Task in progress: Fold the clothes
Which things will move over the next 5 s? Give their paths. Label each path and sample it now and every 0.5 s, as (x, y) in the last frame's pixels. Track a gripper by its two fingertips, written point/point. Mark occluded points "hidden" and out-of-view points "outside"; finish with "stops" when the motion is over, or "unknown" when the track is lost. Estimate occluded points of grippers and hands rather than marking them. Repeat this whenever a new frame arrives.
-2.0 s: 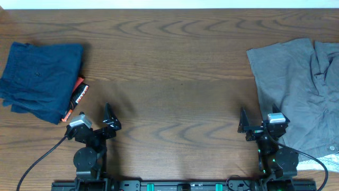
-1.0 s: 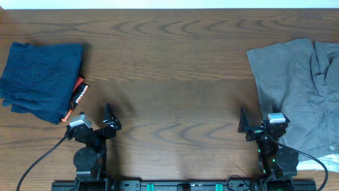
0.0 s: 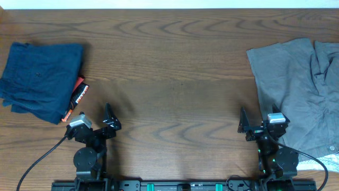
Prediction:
grey shorts: (307, 100) (307, 100) (307, 100) (307, 100) (307, 100) (307, 100) (296, 96) (269, 85) (264, 83) stops
robot's left gripper: (84, 113)/(108, 104) (84, 113)/(108, 104) (84, 112)/(108, 104) (94, 122)/(118, 114) (94, 120)/(118, 110) (99, 126)/(122, 117) (99, 126)/(122, 116) (99, 122)/(122, 112) (99, 122)/(122, 111) (127, 116)/(147, 106) (176, 118)/(196, 114)
robot's right gripper: (242, 108)/(271, 105) (242, 108)/(271, 105) (242, 108)/(270, 105) (239, 108)/(266, 107) (244, 94)/(270, 97) (253, 93)/(271, 96) (262, 90)/(262, 90) (205, 53)/(216, 52) (239, 74)/(261, 83) (289, 113)/(308, 134) (289, 113)/(308, 135)

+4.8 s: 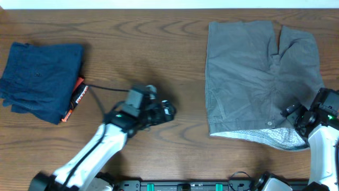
grey shorts: (264, 83) (264, 83) (260, 83) (246, 83) (227, 82) (208, 81) (204, 81) (196, 88) (193, 88) (193, 88) (201, 92)
robot's left gripper: (155, 117)/(175, 110) (203, 123)/(222, 122) (213, 128)/(213, 128) (150, 80)/(152, 79) (146, 129)/(163, 115) (177, 141)/(191, 138) (190, 145)/(201, 144) (165, 160)/(165, 159) (157, 153)/(158, 153) (156, 150)/(156, 150) (153, 147)/(154, 147)
robot's right gripper: (289, 113)/(308, 135) (289, 114)/(308, 135) (289, 113)/(308, 135) (282, 109)/(302, 129) (280, 107)/(299, 126) (277, 110)/(296, 129) (277, 109)/(296, 128) (273, 105)/(288, 117) (265, 94)/(281, 106) (265, 95)/(265, 95) (280, 119)/(280, 119)

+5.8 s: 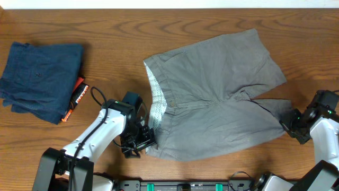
grey shorts: (214, 99) (214, 99) (213, 100) (213, 100) (213, 100) (213, 100) (211, 103) (211, 99) (213, 89) (207, 82) (205, 80)
robot's left gripper: (141, 157)/(157, 149) (150, 158)/(165, 148) (143, 160)/(156, 148) (150, 163)/(163, 150) (151, 161)/(162, 148) (153, 160)/(160, 153) (155, 160)/(155, 159) (151, 157)/(152, 157) (138, 126)/(138, 125) (130, 105)/(131, 105) (128, 84)/(129, 84)
robot's right gripper: (287, 128)/(287, 128) (288, 127)/(288, 127) (288, 127)/(288, 127) (288, 127)/(288, 127) (288, 127)/(288, 127) (288, 127)/(288, 127) (286, 128)/(286, 128) (290, 123)/(290, 123) (295, 98)/(295, 98) (278, 91)/(278, 91) (273, 73)/(273, 73)

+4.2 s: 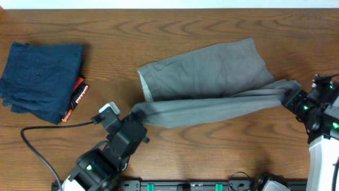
grey shorts: (210, 84) (204, 81) (205, 79) (205, 77) (205, 77) (206, 79) (210, 88) (212, 94) stops
robot's left gripper: (133, 116)/(134, 115) (129, 98)/(129, 98) (129, 76)/(129, 76) (131, 72)/(132, 71) (113, 59)/(118, 54) (144, 84)/(150, 80) (145, 99)/(153, 95) (146, 102)/(154, 99) (144, 94)/(153, 91) stops
robot's right gripper: (288, 93)/(288, 93) (278, 86)/(278, 86) (266, 64)/(266, 64) (246, 47)/(250, 48) (254, 53)/(268, 57) (253, 78)/(266, 83) (264, 102)/(272, 106) (270, 84)/(284, 90) (251, 83)/(262, 86) (251, 84)/(262, 87) (250, 93)/(261, 96)

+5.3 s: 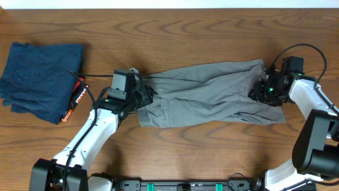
robot's left gripper: (144, 96)/(152, 93) (144, 96)/(152, 93) (144, 96)/(152, 93) (144, 96)/(152, 93) (144, 96)/(152, 93) (144, 92)/(153, 89) (137, 79)/(151, 74) (133, 77)/(149, 71) (134, 72)/(150, 65) (147, 71)/(148, 71) (140, 83)/(141, 83)
robot's right gripper: (249, 95)/(259, 99) (247, 96)/(256, 100) (251, 99)/(254, 100) (253, 94)/(253, 94) (276, 77)/(276, 77) (281, 82)/(281, 82) (278, 80)/(278, 80) (278, 81)/(278, 81) (278, 81)/(278, 81) (279, 81)/(279, 81) (284, 81)/(284, 81)

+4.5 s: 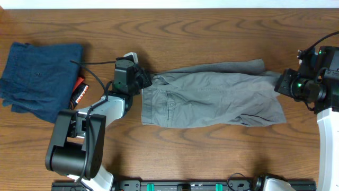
grey shorts: (213, 95) (212, 97) (212, 98) (213, 98) (215, 96) (212, 92) (212, 92) (213, 93) (210, 94) (196, 92) (182, 88)
robot's left gripper: (147, 71)/(148, 71) (140, 83)/(141, 83) (134, 95)/(134, 95) (135, 90)/(135, 90) (140, 74)/(141, 74) (131, 70)/(144, 64) (125, 92)/(144, 82) (143, 93)/(157, 85) (157, 99)/(158, 99) (147, 77)/(147, 77) (152, 76)/(153, 76)
robot's right gripper: (279, 81)/(279, 81) (284, 81)/(284, 81) (298, 88)/(298, 88) (302, 83)/(302, 83) (285, 59)/(285, 59) (266, 51)/(273, 54) (254, 57)/(262, 59) (215, 86)/(221, 86) (212, 107)/(212, 107) (197, 107)/(197, 107) (164, 112)/(165, 111)

